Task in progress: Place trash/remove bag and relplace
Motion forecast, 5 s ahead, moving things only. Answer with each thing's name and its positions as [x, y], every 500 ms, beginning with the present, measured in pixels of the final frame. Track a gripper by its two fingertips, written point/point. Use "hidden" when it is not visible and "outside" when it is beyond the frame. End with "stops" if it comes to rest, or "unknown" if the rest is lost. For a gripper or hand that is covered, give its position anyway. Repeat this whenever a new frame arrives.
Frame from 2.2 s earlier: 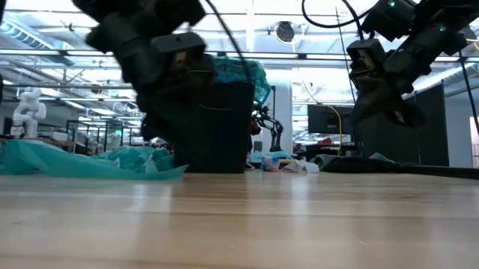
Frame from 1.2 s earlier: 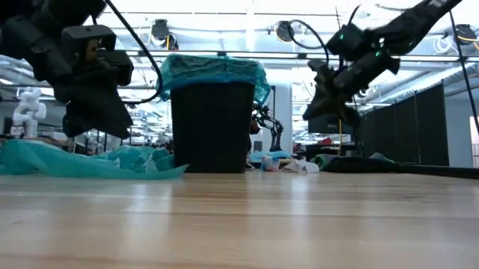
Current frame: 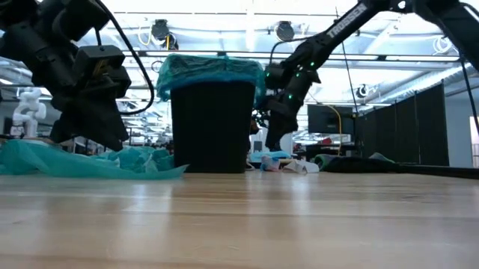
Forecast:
black trash bin: [213, 117] [203, 117] stops
blue and pink wrapper: [270, 164] [272, 164] [284, 148] [259, 102] [234, 56] hidden hidden hidden hidden hidden hidden
crumpled white paper: [302, 167] [302, 167] [310, 167] [310, 167] [310, 167] [310, 167] [310, 167] [310, 167] [310, 167] [303, 169] [297, 109]
robot's right gripper: [267, 146]/[270, 148] [277, 168]/[278, 168] [288, 141]/[288, 141] [287, 83]/[287, 83] [243, 39]/[243, 39] [217, 59]/[219, 64] [245, 46]/[249, 52] [303, 99]/[307, 104] [307, 147]/[313, 150] [306, 174]/[310, 175] [324, 158]/[324, 158]

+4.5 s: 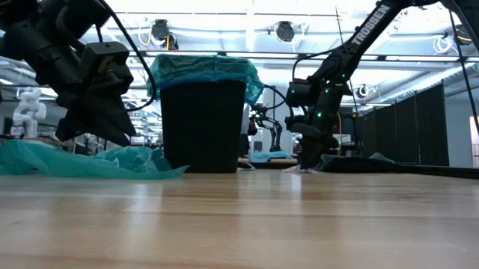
crumpled white paper: [303, 169] [297, 109] [292, 50] [241, 29] [207, 45] hidden hidden hidden hidden hidden hidden
robot's left gripper: [128, 144]/[133, 135] [120, 152]/[125, 144] [122, 154]/[125, 147] [118, 154]/[120, 147] [109, 154]/[110, 146] [115, 154]/[117, 147] [123, 153]/[126, 147] [126, 152]/[130, 146] stops
robot's right gripper: [306, 174]/[310, 175] [324, 158]/[324, 158] [303, 63]/[303, 63] [241, 18]/[241, 18] [205, 43]/[208, 47] [222, 50]/[230, 60] [298, 63]/[302, 67] [307, 115]/[311, 120] [271, 144]/[275, 145] [261, 138]/[267, 141] [257, 140]/[270, 145]

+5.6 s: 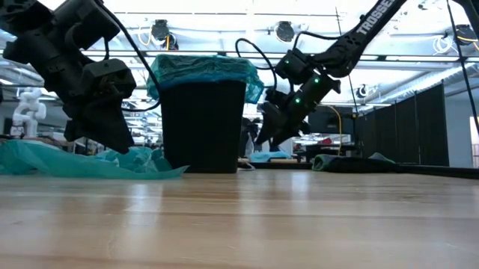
black trash bin: [203, 117] [200, 117] [193, 117] [187, 117] stops
teal bin liner: [205, 73] [202, 73] [195, 74] [188, 74] stops
folded white paper scrap: [246, 166] [246, 166] [246, 166] [250, 167] [260, 168] [269, 167] [269, 167] [269, 167] [271, 167] [285, 157] [302, 144]
robot's right gripper: [257, 142]/[272, 146] [261, 157]/[277, 160] [238, 143]/[251, 146] [232, 160]/[244, 161] [263, 169]/[264, 169] [266, 131]/[266, 131] [281, 151]/[284, 152] [264, 153]/[273, 157] [257, 160]/[267, 160] [283, 163]/[286, 162] [304, 137]/[304, 137]

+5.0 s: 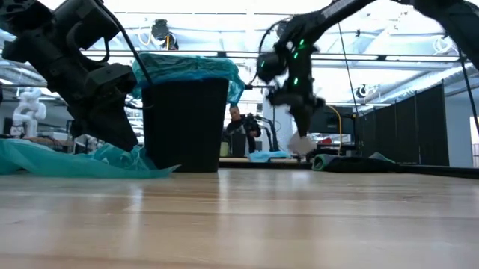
black trash bin: [184, 117] [185, 117] [186, 117] [186, 117] [186, 117] [186, 117] [186, 117] [186, 117] [186, 117] [192, 117] [217, 116]
teal bin liner: [186, 72] [187, 73] [188, 73] [188, 73] [188, 73] [188, 73] [187, 72] [187, 72] [187, 72] [194, 72] [218, 70]
folded white paper scrap: [302, 144] [274, 88] [239, 34] hidden hidden hidden hidden hidden hidden hidden hidden
robot's left gripper: [132, 150]/[136, 145] [133, 149]/[136, 145] [131, 150]/[134, 146] [132, 150]/[135, 145] [134, 147]/[138, 142] [137, 138]/[141, 131] [120, 115]/[120, 115] [90, 119]/[90, 119] [100, 123]/[100, 123] [126, 135]/[126, 135] [170, 140]/[170, 140]
robot's right gripper: [304, 137]/[304, 137] [324, 113]/[324, 113] [246, 34]/[246, 34] [207, 49]/[208, 50] [212, 43]/[219, 51] [242, 63]/[248, 68] [271, 75]/[273, 76] [286, 103]/[286, 103] [278, 104]/[278, 104] [255, 120]/[255, 120] [245, 117]/[245, 117]

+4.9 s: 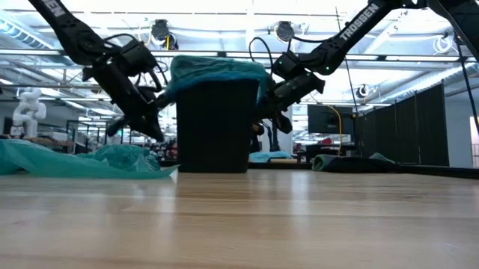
black trash bin: [216, 117] [222, 113] [231, 110] [233, 103] stops
teal bin liner: [216, 72] [225, 62] [231, 55] [231, 47] [233, 45] stops
robot's left gripper: [164, 139]/[164, 139] [182, 137]/[182, 137] [169, 149]/[169, 149] [156, 154]/[156, 154] [128, 150]/[128, 150] [121, 114]/[121, 114] [123, 122]/[123, 122] [129, 116]/[129, 116] stops
robot's right gripper: [245, 118]/[245, 118] [258, 117]/[258, 117] [293, 124]/[293, 124] [308, 127]/[308, 127] [353, 102]/[353, 102] [347, 81]/[347, 81] [329, 89]/[329, 90] [326, 83]/[327, 93] [304, 74]/[306, 89] [297, 66]/[297, 81] [300, 50]/[298, 66]

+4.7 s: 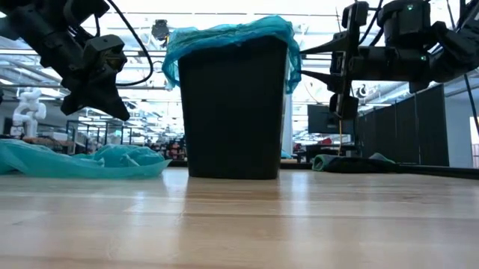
teal bin liner: [233, 41] [234, 42] [233, 44] [233, 41] [229, 29] [225, 23] [223, 23] [225, 27] stops
robot's left gripper: [128, 118]/[128, 118] [127, 118]/[127, 118] [127, 118]/[127, 118] [128, 117]/[128, 117] [128, 117]/[128, 117] [139, 106]/[139, 106] [140, 110]/[140, 110] [165, 115]/[165, 115] [176, 109]/[176, 109] [182, 81]/[182, 78] [185, 90]/[185, 87]
robot's right gripper: [298, 54]/[297, 70] [302, 43]/[300, 59] [299, 46]/[297, 61] [293, 31]/[293, 31] outside outside outside outside/[269, 5] stops

